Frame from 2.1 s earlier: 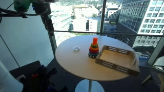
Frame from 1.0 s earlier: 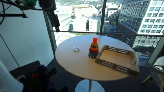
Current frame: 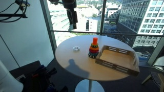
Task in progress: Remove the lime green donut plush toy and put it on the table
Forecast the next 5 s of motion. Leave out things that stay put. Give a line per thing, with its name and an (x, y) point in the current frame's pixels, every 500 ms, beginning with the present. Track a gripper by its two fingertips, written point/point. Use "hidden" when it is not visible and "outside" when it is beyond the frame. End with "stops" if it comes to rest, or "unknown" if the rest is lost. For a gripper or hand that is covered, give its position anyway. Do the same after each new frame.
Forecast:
gripper: (75, 29)/(71, 25) (84, 29)/(80, 26) (93, 32)/(87, 29) (93, 33)/(87, 30) (92, 38)/(88, 34) (94, 42)/(89, 38) (95, 43)/(90, 39) (95, 44)/(90, 41) (96, 45)/(91, 42) stops

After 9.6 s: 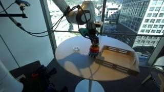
lime green donut plush toy: (95, 44) (96, 40) (93, 35) (89, 34) (84, 38) (82, 42) (81, 45) (80, 47) (79, 50) (79, 51) (79, 51)
gripper: (96, 47)/(93, 44) (96, 43)/(93, 40) (95, 37)/(92, 35) (90, 36)/(86, 34) (84, 40)/(81, 38) (83, 46)/(79, 43) (81, 47)/(78, 45) (79, 50)/(76, 48) (79, 51)/(76, 49) (80, 51)/(75, 48) (81, 50)/(76, 47)

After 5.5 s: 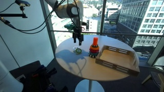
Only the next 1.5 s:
gripper: (80, 46)/(75, 43) (79, 40)/(74, 38) (79, 34)/(73, 32) (77, 28)/(72, 27)

